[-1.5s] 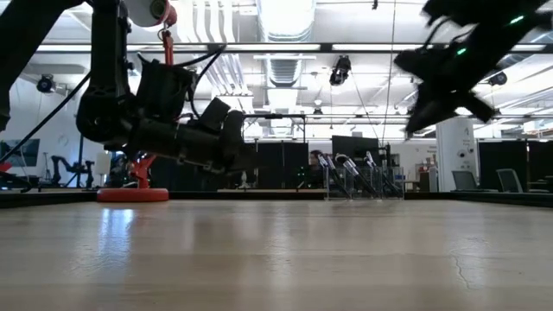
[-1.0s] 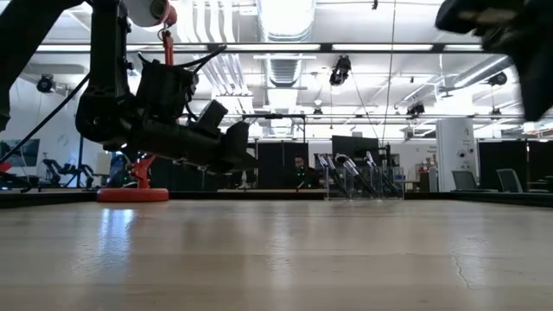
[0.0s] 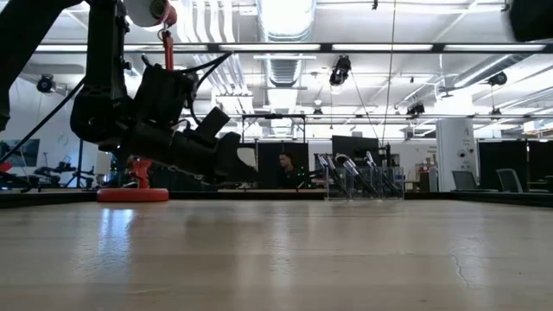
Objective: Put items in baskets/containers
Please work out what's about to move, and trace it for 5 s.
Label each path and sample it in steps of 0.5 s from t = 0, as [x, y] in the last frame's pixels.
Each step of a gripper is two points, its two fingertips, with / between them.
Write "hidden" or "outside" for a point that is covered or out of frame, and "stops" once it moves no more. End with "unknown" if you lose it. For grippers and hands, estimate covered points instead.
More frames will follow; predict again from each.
black and silver pen: hidden hidden hidden hidden [356, 173] [344, 166] [329, 158] [296, 114] [304, 85] [324, 89] [344, 93]
robot's left gripper: [257, 177]/[257, 177] [256, 182]/[256, 182] [258, 182]/[258, 182] [261, 168]/[261, 168] [291, 175]/[288, 159] [313, 172]/[316, 155] [306, 186]/[308, 182] [290, 146]/[291, 143] [304, 108]/[305, 106] [307, 101]/[308, 98] [303, 97]/[304, 92]
robot's right gripper: outside outside outside outside [412, 158]/[412, 158] [368, 150]/[368, 150] [360, 142]/[360, 142] [345, 100]/[346, 100] [313, 55]/[316, 76] [289, 57]/[291, 68] [293, 54]/[293, 56]

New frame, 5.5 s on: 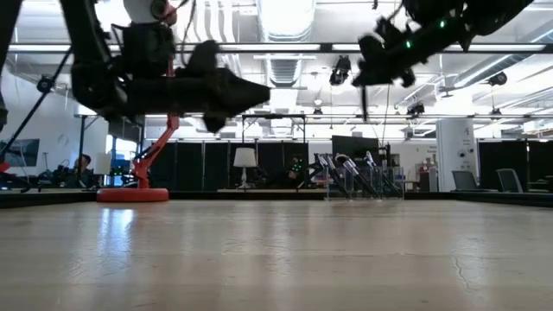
black and silver pen: [364, 97] [378, 141] [383, 163] [383, 171] stops
robot's left gripper: [269, 98]/[270, 93] [219, 90]/[219, 90] [205, 92]/[205, 92] [201, 94]/[201, 94] [188, 101]/[188, 101] [179, 106]/[179, 106] [167, 111]/[167, 111] [155, 106]/[155, 106] [145, 94]/[145, 94] [146, 99]/[146, 99] [147, 103]/[147, 103]
robot's right gripper: [350, 84]/[352, 84] [373, 137]/[375, 137] [372, 152]/[374, 152] [371, 154]/[376, 154] [373, 131]/[376, 132] [381, 98]/[381, 98] [416, 81]/[416, 81] [426, 75]/[426, 75] [422, 87]/[422, 87] [422, 100]/[422, 100] [420, 106]/[420, 106]

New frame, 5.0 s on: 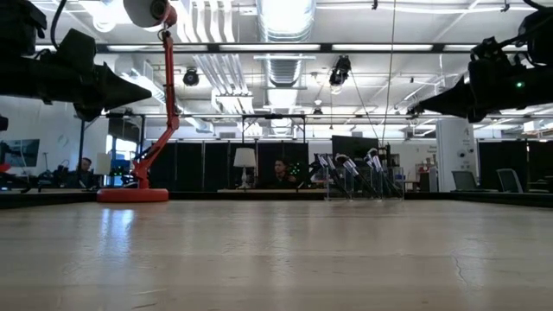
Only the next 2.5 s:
robot's right gripper: [420, 106]/[420, 106] [418, 111]/[418, 111] [419, 130]/[419, 130] stops

